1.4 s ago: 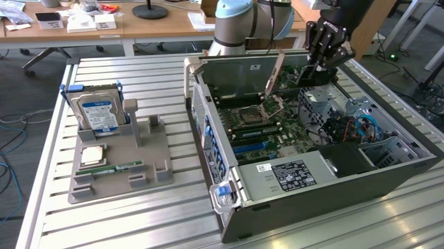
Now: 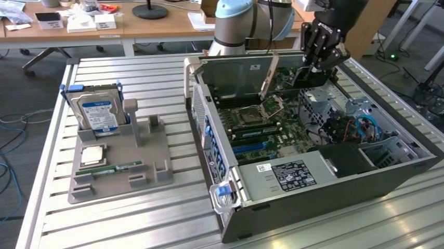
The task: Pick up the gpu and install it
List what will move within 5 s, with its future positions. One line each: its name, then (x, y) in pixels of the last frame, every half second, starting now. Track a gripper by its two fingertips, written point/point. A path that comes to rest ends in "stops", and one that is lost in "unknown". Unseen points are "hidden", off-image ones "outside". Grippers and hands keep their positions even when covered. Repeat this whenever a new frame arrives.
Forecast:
graphics card with metal bracket: (295, 76) (294, 77) (293, 79) (291, 80) (290, 81) (290, 83) (290, 84) (288, 85) (286, 88) (284, 89) (283, 91)
gripper: (304, 74)/(308, 78) (304, 74)/(307, 79) (303, 76)/(306, 81) (301, 78)/(305, 83) (301, 79)/(304, 84) (300, 81)/(304, 85) (300, 82)/(304, 87) (299, 83)/(303, 88) (297, 86)/(301, 90) (295, 87)/(299, 92) (294, 89)/(297, 94)

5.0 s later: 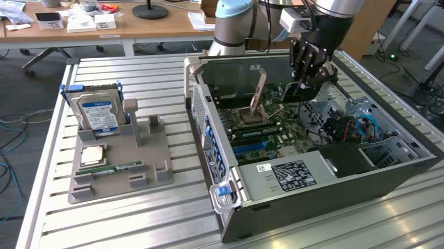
graphics card with metal bracket: (283, 91) (283, 91) (282, 92) (281, 93) (280, 96) (279, 98) (278, 100) (277, 102) (276, 103) (274, 105) (273, 107)
gripper: (294, 89)/(297, 94) (292, 91)/(296, 96) (292, 91)/(295, 96) (292, 91)/(295, 96) (291, 93)/(295, 98) (290, 96)/(294, 101) (289, 98)/(292, 103) (287, 100)/(291, 105) (286, 102)/(289, 107) stops

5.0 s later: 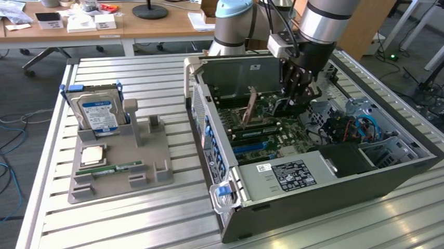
graphics card with metal bracket: (273, 107) (273, 107) (272, 108) (272, 109) (271, 110) (270, 110) (269, 111) (269, 112) (268, 112) stops
gripper: (284, 104)/(287, 109) (283, 105)/(286, 110) (282, 107)/(285, 112) (282, 107)/(285, 112) (282, 108)/(285, 112) (281, 108)/(284, 113) (281, 109)/(284, 114) (280, 109)/(283, 114) (279, 110)/(282, 115) stops

